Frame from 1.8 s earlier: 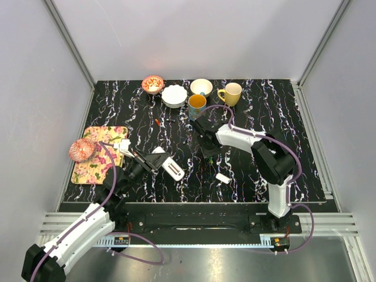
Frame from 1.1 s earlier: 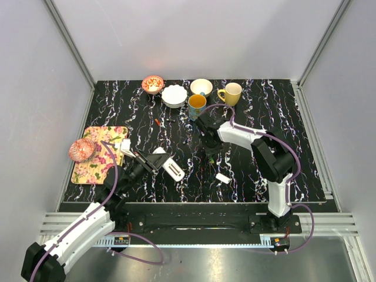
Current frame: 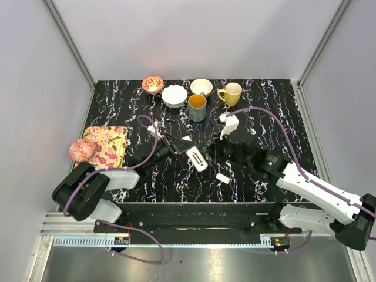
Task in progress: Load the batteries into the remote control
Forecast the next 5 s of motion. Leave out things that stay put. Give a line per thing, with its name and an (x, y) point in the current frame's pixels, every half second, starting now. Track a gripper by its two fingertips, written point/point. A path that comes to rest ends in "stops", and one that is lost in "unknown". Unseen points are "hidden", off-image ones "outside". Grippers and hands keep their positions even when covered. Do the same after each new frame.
white remote control: (194, 154) (200, 153) (200, 154) (198, 160) (195, 165) (190, 170) (187, 169) (178, 165) (171, 164) (172, 165) (174, 166)
green battery: (207, 156) (202, 157) (204, 157) (211, 153) (214, 155) (213, 158) (220, 155) (223, 155) (221, 153) stops
robot's left gripper: (195, 144)/(195, 143) (201, 143)/(201, 141) (201, 143)/(201, 142) (201, 151)/(201, 150) (197, 156)/(197, 155) (193, 159)/(193, 159) (193, 159)/(193, 159) (174, 151)/(174, 151) (171, 154)/(172, 154) (172, 154)/(173, 154) (174, 156)/(176, 155)
robot's right gripper: (206, 149)/(206, 149) (200, 149)/(200, 149) (200, 149)/(200, 149) (212, 145)/(212, 145) (213, 149)/(213, 149) (212, 152)/(212, 152) (230, 148)/(230, 148) (226, 155)/(226, 155) (223, 149)/(226, 154) (220, 145)/(231, 153) (216, 156)/(231, 151)

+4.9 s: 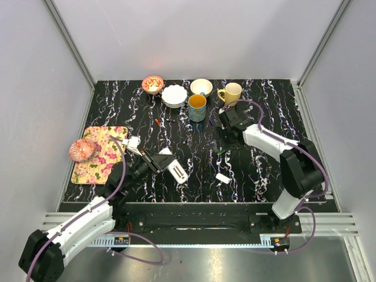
green battery: (221, 153) (221, 153) (222, 153) (223, 153) (224, 154) (225, 155) (226, 156) (227, 156) (228, 156) (227, 155) hidden
robot's right gripper: (217, 151)/(232, 149) (216, 155)/(229, 148) (216, 154)/(226, 148) (218, 153)/(225, 149) (218, 150)/(226, 149) (222, 149)/(229, 155) (226, 153)/(231, 159) (226, 149)/(235, 158) (227, 151)/(235, 151) (227, 157)/(232, 155) (228, 159)/(231, 158)

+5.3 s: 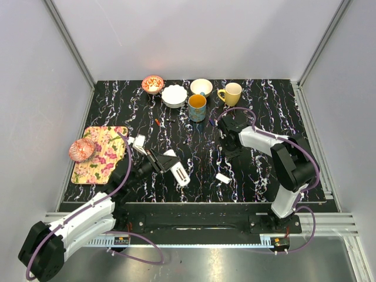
white remote control: (177, 168) (178, 168) (188, 160) (197, 157) (200, 159) (201, 161) (201, 161) (201, 162) (201, 162) (202, 163) (202, 165)
green battery: hidden (227, 155) (219, 156) (206, 161) (203, 164) (203, 165) (203, 165) (203, 166) (203, 166) (204, 168) (206, 172)
robot's left gripper: (178, 158)/(179, 158) (178, 158)/(180, 158) (189, 151)/(190, 150) (200, 147)/(200, 146) (202, 150)/(202, 149) (202, 151)/(203, 150) (203, 152)/(203, 151) (203, 151)/(203, 150) (202, 152)/(203, 151) (204, 154)/(204, 153) (205, 155)/(205, 154)
robot's right gripper: (229, 159)/(231, 158) (230, 159)/(230, 159) (220, 157)/(220, 157) (210, 166)/(210, 166) (207, 169)/(207, 169) (207, 170)/(207, 170) (206, 171)/(206, 171) (205, 170)/(205, 170) (204, 171)/(204, 171) (205, 174)/(205, 174) (206, 175)/(207, 174)

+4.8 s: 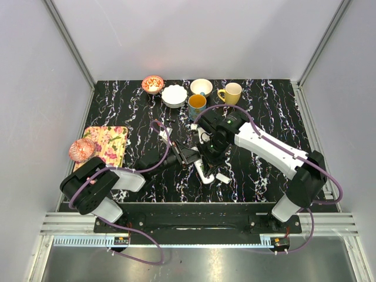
robot's right gripper: (206, 175)/(207, 175) (204, 174)/(207, 173) (204, 172)/(206, 171) (205, 171)/(205, 171) (204, 169)/(204, 168) (205, 167)/(205, 167) (205, 169)/(206, 169) stops

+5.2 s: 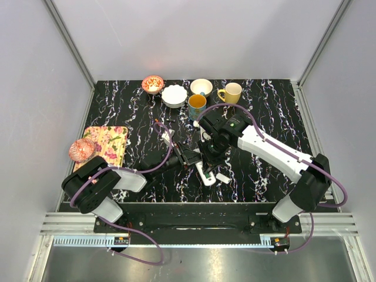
robot's right gripper: (205, 172)/(206, 172) (204, 172)/(207, 171) (203, 172)/(207, 171) (202, 169)/(207, 168) (203, 165)/(209, 163) (212, 148)/(224, 147) (202, 160)/(210, 162) (200, 164)/(205, 167) (200, 169)/(205, 172) stops

